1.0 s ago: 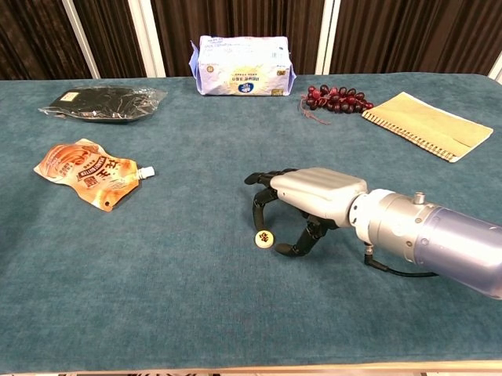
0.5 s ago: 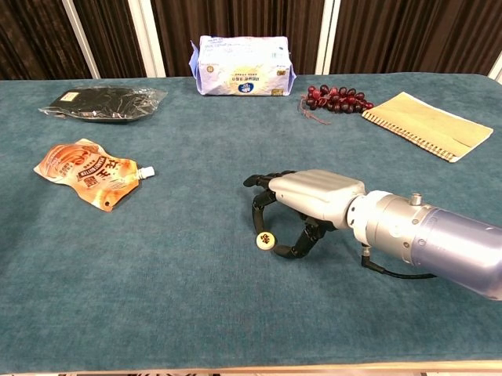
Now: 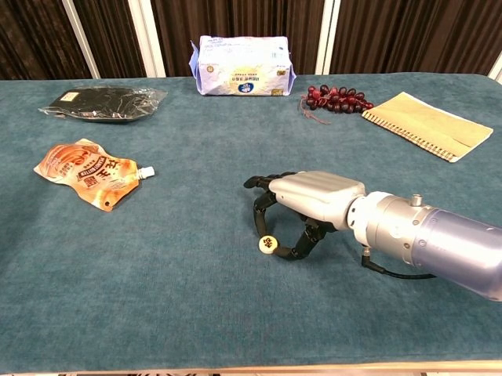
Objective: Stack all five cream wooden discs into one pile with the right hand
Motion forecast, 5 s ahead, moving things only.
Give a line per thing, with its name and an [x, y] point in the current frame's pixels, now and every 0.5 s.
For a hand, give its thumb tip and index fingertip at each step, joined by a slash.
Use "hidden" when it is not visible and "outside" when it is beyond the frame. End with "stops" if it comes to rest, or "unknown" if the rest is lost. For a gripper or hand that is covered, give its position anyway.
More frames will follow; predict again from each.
cream wooden disc with black character: [268, 244] [270, 239] [280, 200] [304, 174] [312, 172] [308, 174] [306, 174] stops
right robot hand: [276, 251]/[264, 237] [277, 245]/[266, 231] [287, 206]/[277, 192] [310, 179]/[301, 166] [317, 177]/[310, 164] [313, 178]/[305, 166] [311, 179]/[302, 167] [309, 179]/[300, 166] [310, 178]/[297, 163] [314, 172]/[297, 154] [385, 130]/[358, 86]

